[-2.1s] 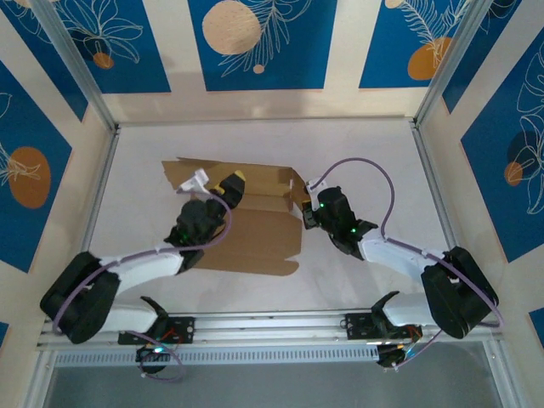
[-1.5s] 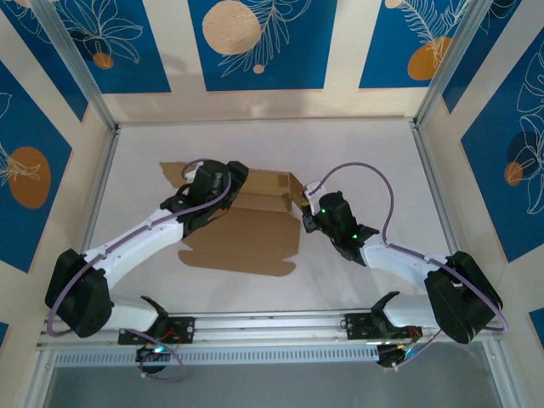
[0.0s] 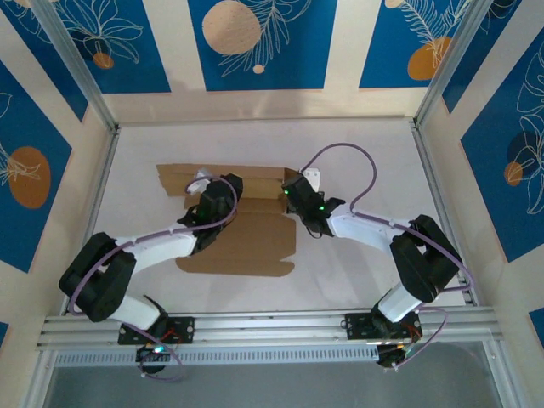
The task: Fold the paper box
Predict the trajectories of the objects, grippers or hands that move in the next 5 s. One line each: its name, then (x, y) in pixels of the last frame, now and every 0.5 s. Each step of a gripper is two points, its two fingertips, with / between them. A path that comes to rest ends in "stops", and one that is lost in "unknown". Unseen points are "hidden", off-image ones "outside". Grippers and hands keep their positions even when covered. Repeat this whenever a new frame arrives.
robot's right gripper: (302, 195)/(303, 195) (287, 204)/(291, 204) (271, 210)/(284, 200) (277, 214)/(281, 204) (277, 216)/(280, 204) (280, 202)/(280, 201) (279, 202)/(289, 190) (277, 194)/(288, 183) (272, 185)/(285, 168) (269, 177)/(279, 156) (265, 176)/(272, 156)

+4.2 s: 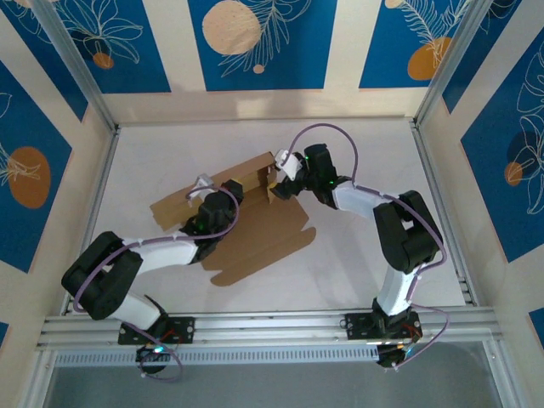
brown cardboard box: (235, 217) (240, 217) (232, 226) (227, 231) (227, 231) (228, 230) (259, 226) (265, 222) (266, 220) (271, 208) (259, 203)
robot's left gripper: (237, 182)/(237, 182) (240, 184)/(240, 184) (242, 181)/(243, 180) (211, 168)/(222, 159) (213, 177)/(223, 169) (217, 187)/(225, 180) (229, 206)/(232, 203) (234, 202)/(235, 202) (235, 202)/(235, 201) (231, 196)/(239, 189) (216, 152)/(230, 129)
robot's right gripper: (271, 184)/(284, 163) (266, 174)/(274, 152) (265, 187)/(271, 168) (259, 149)/(267, 139) (258, 162)/(271, 158) (261, 166)/(263, 165) (295, 164)/(296, 164) (295, 169)/(295, 169) (289, 173)/(289, 173) (309, 159)/(309, 159) (305, 156)/(306, 155)

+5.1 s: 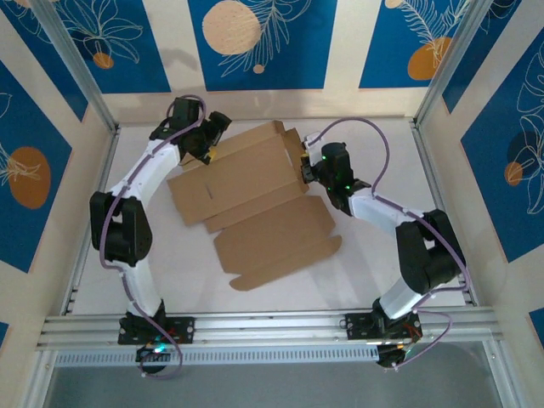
brown cardboard box: (256, 202) (257, 202) (258, 201) (256, 195) (246, 208) (235, 222) (242, 209) (247, 202) stops
robot's left gripper: (216, 151)/(230, 127) (221, 161)/(230, 137) (221, 160)/(230, 133) (227, 144)/(231, 132) (232, 140)/(232, 140) (245, 163)/(245, 163) (248, 146)/(248, 146) (245, 157)/(245, 157) (243, 168)/(243, 168) stops
robot's right gripper: (304, 156)/(305, 155) (301, 156)/(301, 156) (302, 156)/(303, 156) (305, 153)/(306, 153) (306, 157)/(311, 156) (304, 175)/(326, 170) (315, 182)/(337, 178) (319, 184)/(322, 183) (312, 179)/(322, 177) (302, 180)/(318, 173) (310, 193)/(324, 180)

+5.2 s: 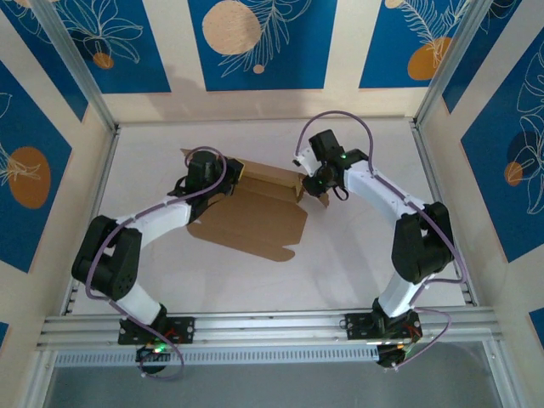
robot's right gripper: (309, 187)/(314, 183) (302, 189)/(310, 189) (313, 176)/(323, 181) (309, 207)/(310, 207) (292, 203)/(300, 201) (290, 206)/(306, 198) (284, 199)/(299, 190) (293, 194)/(301, 190) (301, 189)/(304, 188) (301, 179)/(304, 179) (301, 177)/(303, 177)

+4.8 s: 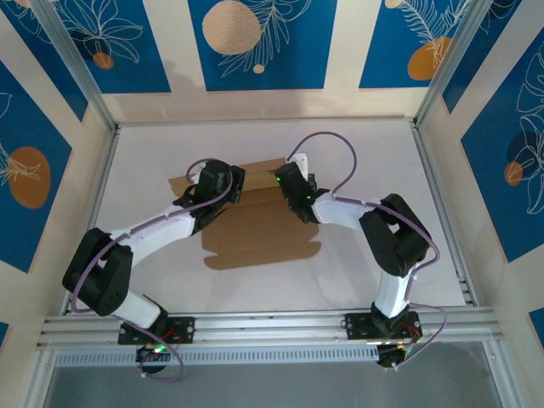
brown cardboard box: (251, 212) (260, 197) (270, 182) (273, 176) (270, 184) (264, 210) (261, 214) stops
robot's left gripper: (245, 172)/(245, 172) (261, 187)/(261, 187) (259, 183)/(259, 182) (238, 178)/(241, 172) (229, 177)/(234, 170) (229, 183)/(236, 171) (238, 180)/(240, 174) (233, 177)/(237, 168) (236, 169)/(236, 169) stops
robot's right gripper: (300, 176)/(302, 176) (317, 181)/(319, 182) (305, 188)/(323, 188) (314, 182)/(333, 182) (319, 173)/(323, 173) (311, 178)/(314, 177) (306, 181)/(309, 180) (303, 183)/(306, 182) (304, 184)/(307, 183) (301, 184)/(318, 180) (300, 183)/(314, 178)

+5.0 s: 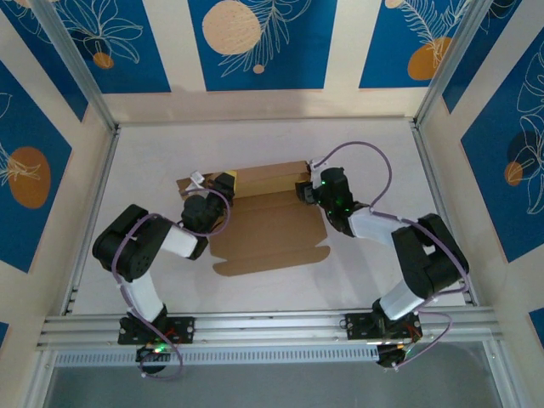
brown cardboard box: (259, 216) (258, 214) (258, 215) (256, 223) (257, 229) (257, 229) (257, 226) (253, 223) (251, 222) (252, 223) (258, 225)
robot's left gripper: (235, 173)/(235, 172) (235, 172)/(235, 171) (234, 171)/(234, 171) (234, 180)/(234, 180) (233, 183)/(233, 183) (233, 183)/(232, 183) (233, 181)/(233, 181) (229, 180)/(229, 180) (228, 180)/(228, 179) (231, 180)/(231, 180) (234, 181)/(234, 181)
robot's right gripper: (300, 183)/(313, 178) (297, 179)/(310, 174) (298, 180)/(304, 177) (295, 194)/(307, 190) (294, 202)/(308, 195) (299, 195)/(309, 191) (302, 186)/(305, 185) (299, 180)/(301, 179) (298, 178)/(300, 178) (300, 181)/(309, 181) (300, 182)/(326, 178)

